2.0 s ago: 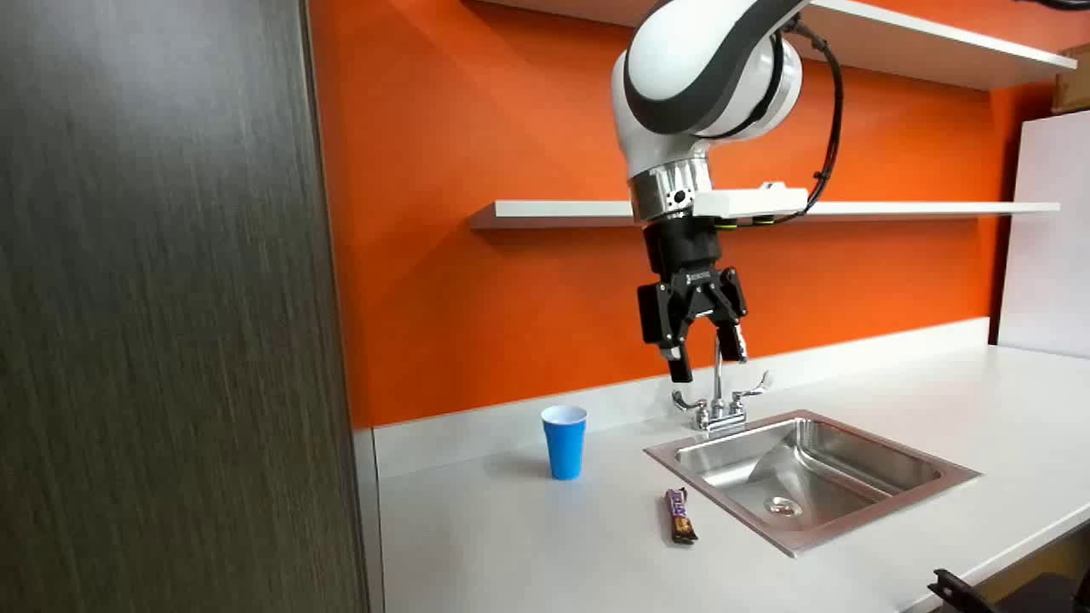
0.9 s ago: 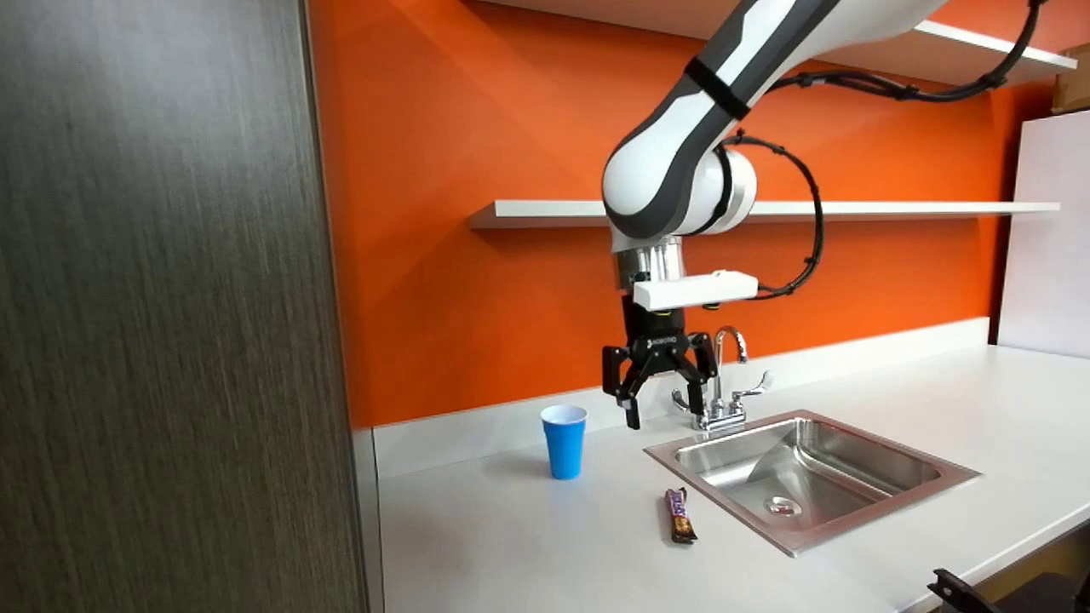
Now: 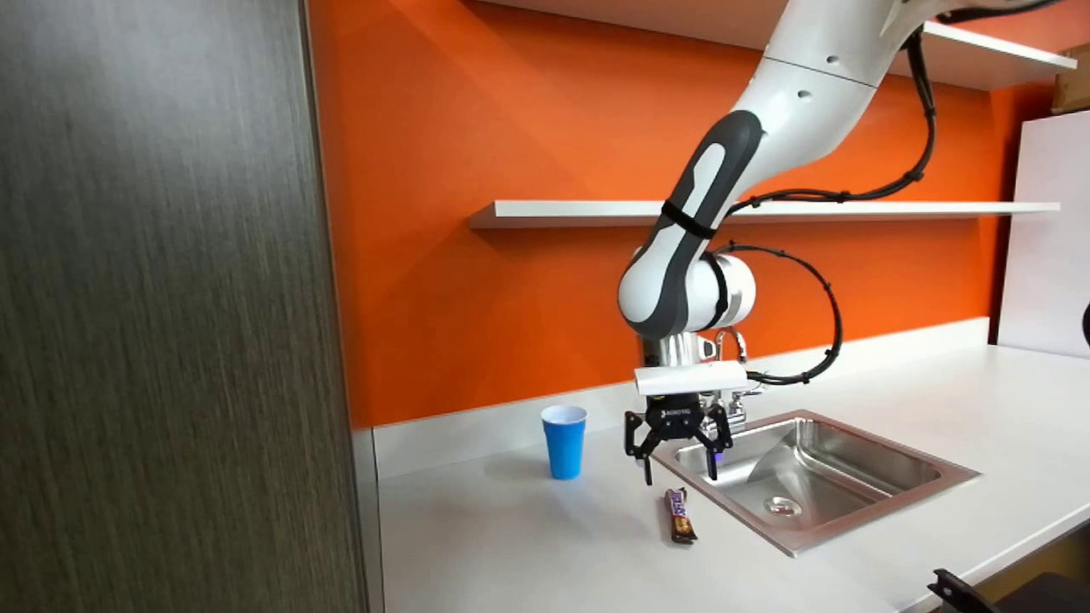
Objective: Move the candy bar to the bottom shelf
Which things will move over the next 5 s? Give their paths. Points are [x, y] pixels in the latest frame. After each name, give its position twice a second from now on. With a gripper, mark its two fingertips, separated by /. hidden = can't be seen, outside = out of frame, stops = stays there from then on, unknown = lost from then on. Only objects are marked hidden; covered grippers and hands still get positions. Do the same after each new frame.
purple and brown candy bar: [680, 514] [680, 514] [681, 514] [682, 514] [681, 513] [677, 510] [681, 499] [689, 484] [699, 449] [694, 359] [675, 251]
gripper: [709, 477]/[651, 483] [717, 508]/[658, 511] [714, 522]/[655, 522] [708, 528]/[664, 527] [696, 530]/[675, 530] [689, 526]/[670, 526] [687, 522]/[669, 522] [699, 498]/[681, 501] [715, 457]/[696, 463] [713, 369]/[693, 376] [698, 254]/[678, 261]

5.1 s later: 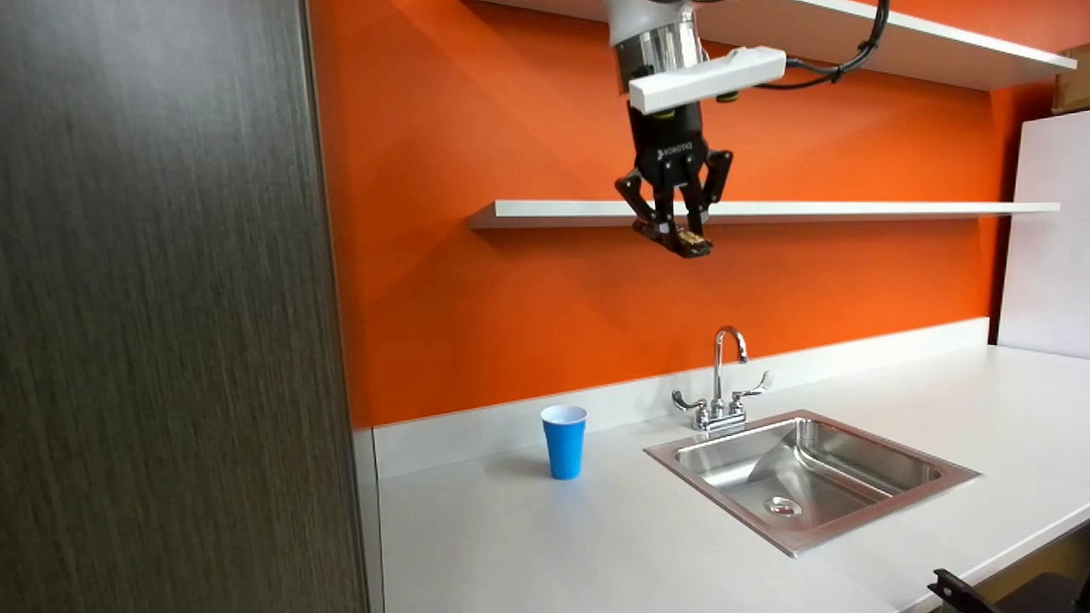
purple and brown candy bar: [673, 237] [632, 173] [600, 167] [581, 176] [572, 186] [564, 196] stops
gripper: [694, 240]/[674, 247] [652, 177]/[635, 182] [619, 173]/[603, 178] [596, 181]/[581, 185] [581, 189]/[567, 193] [576, 196]/[560, 200] [582, 183]/[542, 192] [585, 163]/[539, 172] [600, 147]/[550, 154] [646, 191]/[593, 202] [706, 281]/[655, 301]

